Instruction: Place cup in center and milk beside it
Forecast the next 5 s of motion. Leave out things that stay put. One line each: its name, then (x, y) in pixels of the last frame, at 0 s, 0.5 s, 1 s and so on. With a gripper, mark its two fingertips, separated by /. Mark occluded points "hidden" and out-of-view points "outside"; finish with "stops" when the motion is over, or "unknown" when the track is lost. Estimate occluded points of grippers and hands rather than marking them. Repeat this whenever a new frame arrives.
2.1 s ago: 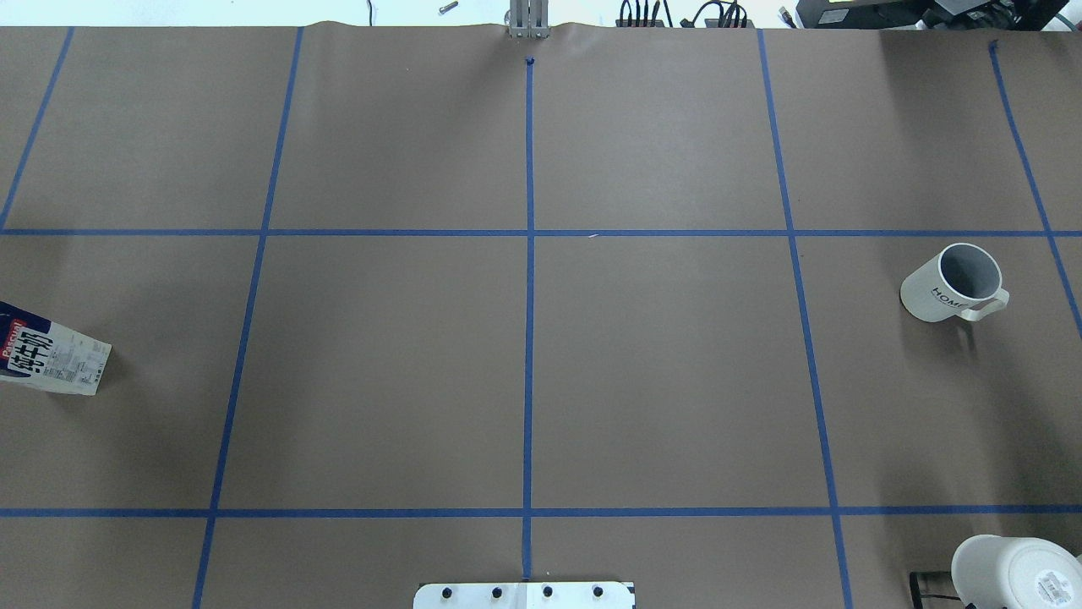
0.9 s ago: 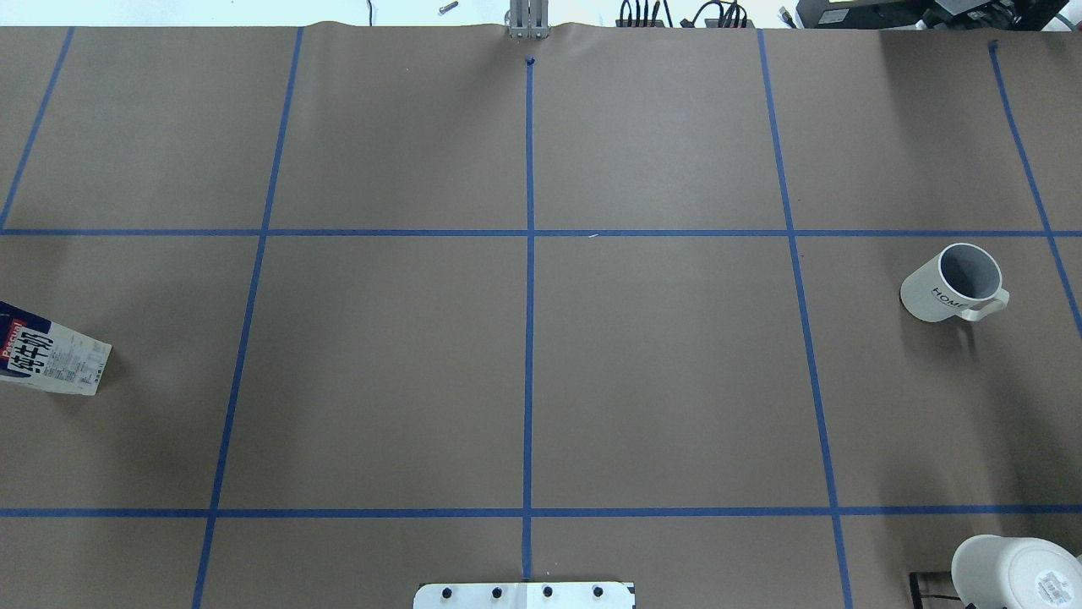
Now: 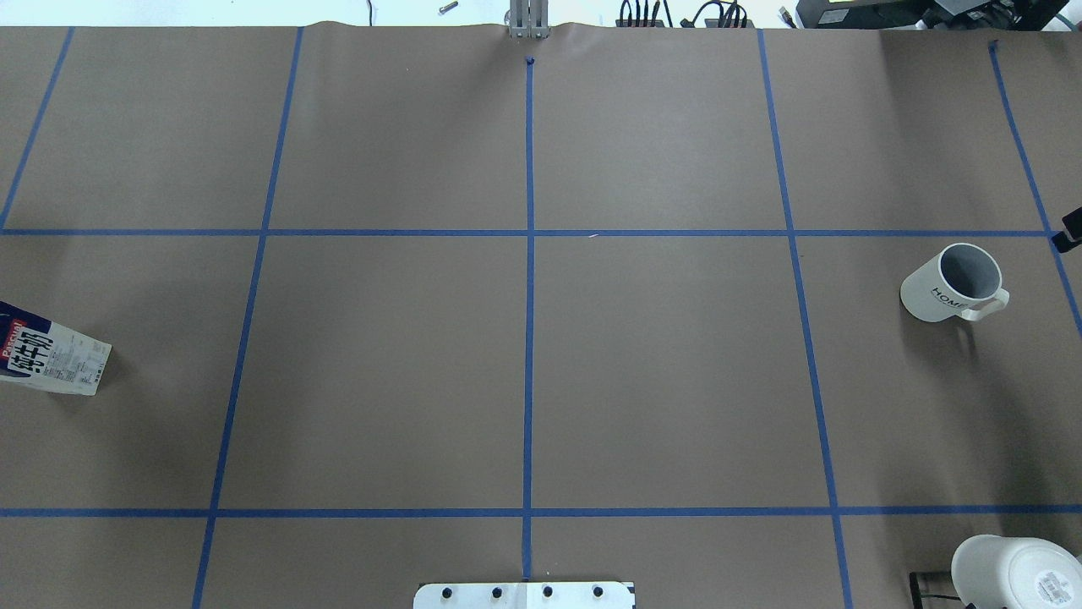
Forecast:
white mug with lettering: (953, 283) (953, 283) (953, 283) (953, 283) (952, 282) (897, 268) (843, 254) (788, 240) (704, 236) (617, 233) (536, 231)
robot's right gripper: outside (1067, 217)/outside (1009, 219)/(1074, 208) (991, 236)/(1055, 225) (997, 254)/(1059, 243) (997, 264)/(1039, 256) (1001, 252)/(1004, 251) (854, 224)/(857, 224) (652, 231)/(655, 232) (582, 228)/(585, 229) (575, 229)/(578, 230)

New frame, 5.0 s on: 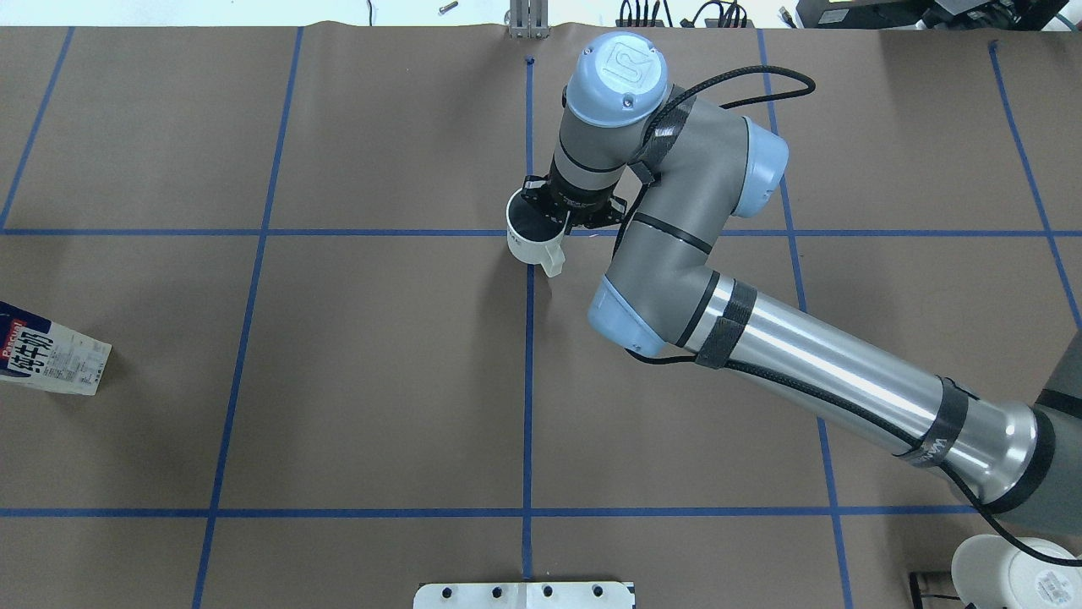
robot's left gripper: outside outside outside outside outside outside outside/(7, 285) outside/(2, 306) outside/(12, 304) outside/(25, 307) outside/(33, 313)
robot's right gripper: (575, 229)/(578, 229) (573, 238)/(575, 238) (572, 241)/(576, 242) (545, 231)/(589, 240) (610, 184)/(676, 201) (687, 191)/(754, 204) (712, 203)/(778, 213) (755, 207)/(823, 214) (901, 209)/(973, 207) (1037, 226)/outside (1050, 231)/outside

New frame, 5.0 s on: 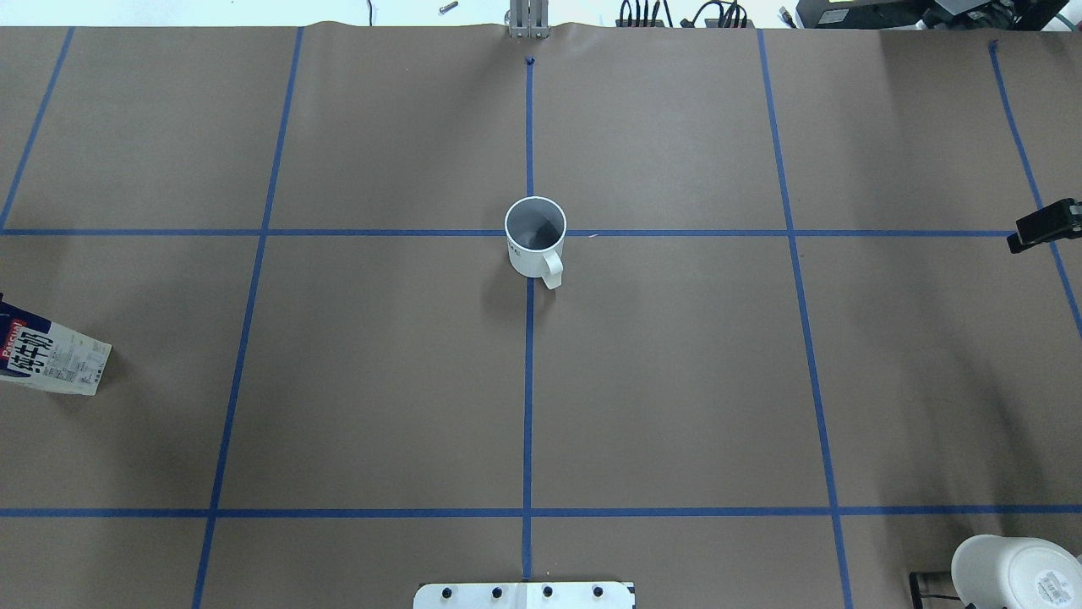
blue and white milk carton: (47, 352) (47, 352) (47, 352) (48, 350) (53, 340) (145, 253) (255, 184) (402, 150) (458, 162) (472, 174) (474, 177)
robot's left gripper: outside/(33, 312) outside/(40, 323) outside/(43, 328) outside/(41, 330) outside/(42, 320) (60, 238)/(108, 237) (241, 153)/(292, 144) (380, 118)/(431, 109) (442, 133)/(492, 127) (451, 145)/(501, 140) (453, 150)/(503, 144)
robot's right gripper: (1050, 231)/outside (1048, 229)/outside (1045, 228)/outside (1044, 226)/outside (1041, 223)/outside (1047, 224)/outside (1068, 225)/outside stops

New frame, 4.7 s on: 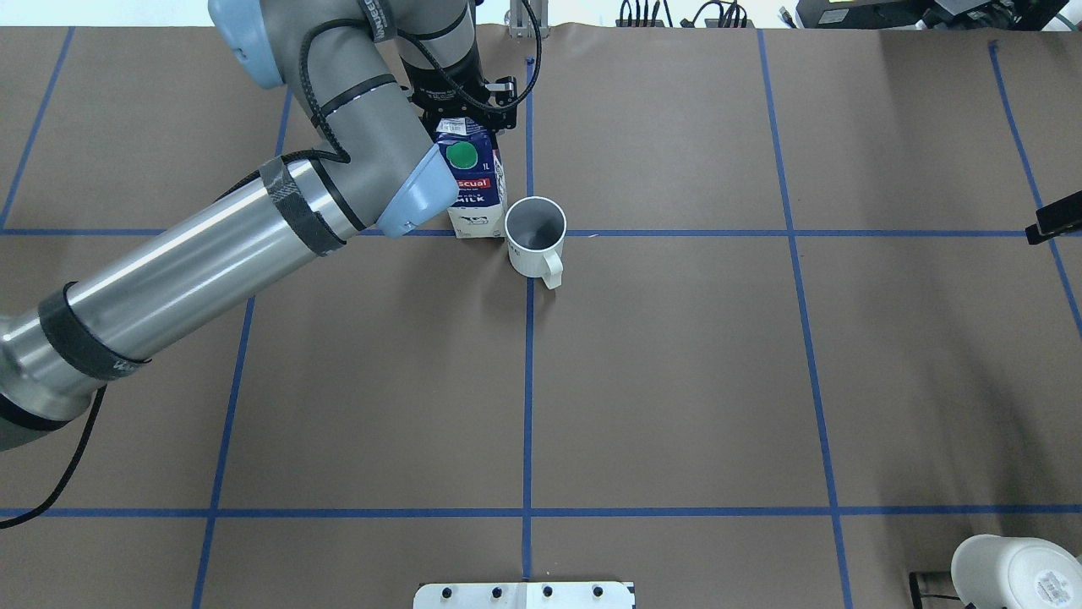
robot's left gripper: (452, 148)/(502, 142) (451, 150)/(504, 144) (435, 143)/(504, 135) (286, 152)/(358, 145) (87, 181)/(158, 191) outside/(14, 259) outside outside stops
robot's right gripper: (1070, 220)/outside (1069, 219)/outside (1067, 217)/outside (1068, 218)/outside (1065, 215)/outside (1064, 212)/outside outside outside stops

